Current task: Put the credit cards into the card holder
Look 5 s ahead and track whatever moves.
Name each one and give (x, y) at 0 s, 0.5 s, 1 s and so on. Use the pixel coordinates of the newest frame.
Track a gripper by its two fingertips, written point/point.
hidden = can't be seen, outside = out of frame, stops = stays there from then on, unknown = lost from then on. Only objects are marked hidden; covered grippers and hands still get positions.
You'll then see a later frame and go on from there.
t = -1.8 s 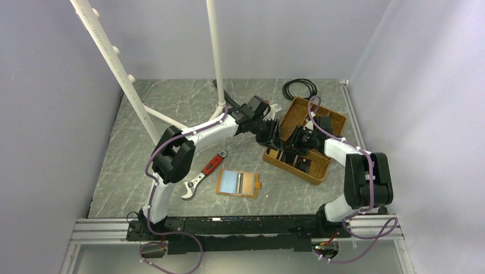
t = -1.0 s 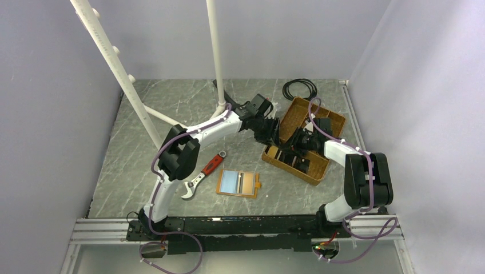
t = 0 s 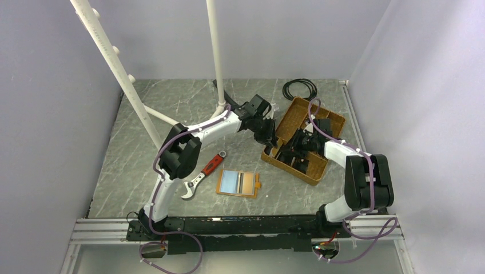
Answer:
gold credit card with black stripe: (277, 150) (277, 149) (280, 146) (283, 143) stops
robot's left gripper: (276, 147)/(277, 147) (274, 146)/(274, 146) (276, 144)/(276, 144) (279, 140)/(279, 140) stops
robot's right gripper: (281, 150)/(283, 152) (287, 147)/(292, 151) (284, 148)/(290, 155) (288, 149)/(289, 150) (288, 150)/(289, 150) (289, 148)/(290, 149) (288, 147)/(290, 150) (288, 146)/(290, 149) (289, 144)/(290, 147) stops

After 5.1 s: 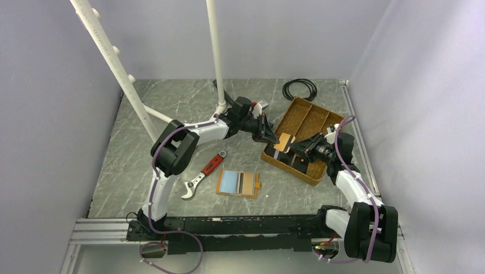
gold credit card with black stripe: (285, 143) (284, 146) (290, 140) (293, 147) (285, 153) (259, 170) (244, 180) (246, 182) (245, 182) stops
gold credit card with black stripe: hidden (282, 150) (287, 148) (283, 151) hidden hidden hidden (297, 160) stops
robot's left gripper: (279, 143)/(279, 143) (279, 146)/(279, 146) (283, 145)/(283, 145) (278, 149)/(278, 149) (271, 148)/(276, 146) (244, 155)/(252, 155) (227, 178)/(227, 178) (227, 180)/(227, 180) stops
robot's right gripper: (290, 144)/(291, 146) (290, 146)/(291, 148) (290, 140)/(290, 141) (295, 146)/(295, 147) (294, 150)/(295, 150) (259, 171)/(260, 171) (245, 178)/(245, 179) (247, 181)/(247, 181) (245, 179)/(245, 179) (244, 182)/(244, 182) (242, 182)/(242, 183)

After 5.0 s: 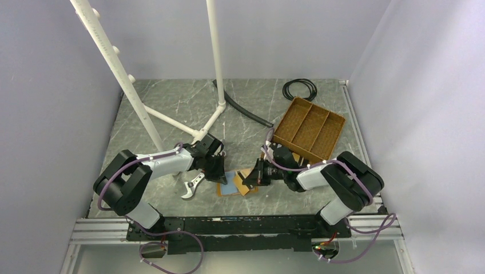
robot's right gripper: (242, 183)/(243, 183) (239, 178)/(239, 178) (237, 181)/(237, 181) (235, 179)/(239, 180) (237, 182)/(238, 182) (234, 183)/(239, 184) (239, 187)/(246, 187) (232, 188)/(240, 187) (238, 191)/(248, 188) (236, 191)/(243, 189) (235, 194)/(243, 191)

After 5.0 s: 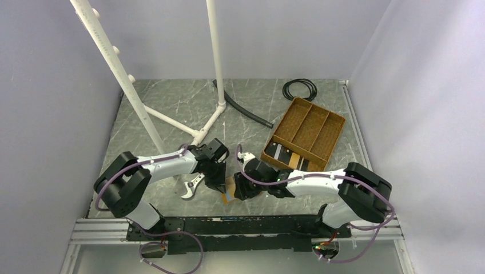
robot's left gripper: (224, 191)/(225, 191) (224, 188)/(229, 188) (229, 191)/(231, 191) (228, 193)/(228, 193) (228, 194)/(228, 194) (223, 194)/(225, 194) (226, 194)/(231, 192) (228, 192)/(235, 189) stops
robot's right gripper: (235, 194)/(243, 191) (243, 186)/(245, 186) (242, 189)/(247, 187) (241, 189)/(246, 187) (240, 193)/(244, 191) (243, 189)/(246, 188) stops

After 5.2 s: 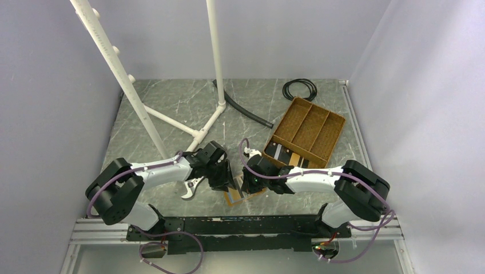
gold credit card with black stripe: (238, 190) (244, 189) (252, 188) (253, 187) (255, 186) (255, 186) hidden hidden (255, 185) stops
robot's left gripper: (229, 190)/(235, 188) (233, 186)/(239, 184) (241, 182)/(248, 180) (245, 178)/(254, 176) (244, 178)/(253, 176) (244, 178)/(253, 176) (244, 178)/(254, 176) (239, 179)/(250, 177) (245, 172)/(258, 171) (248, 173)/(260, 171) (248, 171)/(262, 169)
robot's right gripper: (242, 189)/(242, 189) (241, 189)/(241, 189) (247, 190)/(248, 190) (248, 188)/(254, 189) (246, 186)/(254, 185) (244, 190)/(252, 189) stops

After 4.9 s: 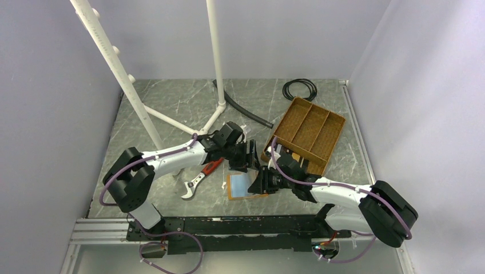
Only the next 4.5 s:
robot's left gripper: (248, 171)/(261, 169) (250, 176)/(263, 174) (241, 179)/(255, 178) (241, 179)/(252, 178) (238, 183)/(249, 182) (231, 188)/(243, 186) (219, 175)/(233, 172) (232, 175)/(246, 174) (239, 179)/(252, 178) (241, 179)/(254, 178)
robot's right gripper: (248, 190)/(252, 190) (250, 192)/(255, 191) (259, 180)/(268, 180) (260, 184)/(264, 184) (258, 186)/(262, 186) (251, 186)/(255, 186) (238, 178)/(243, 177) (268, 151)/(278, 153) (285, 152)/(297, 158) (279, 153)/(295, 160)

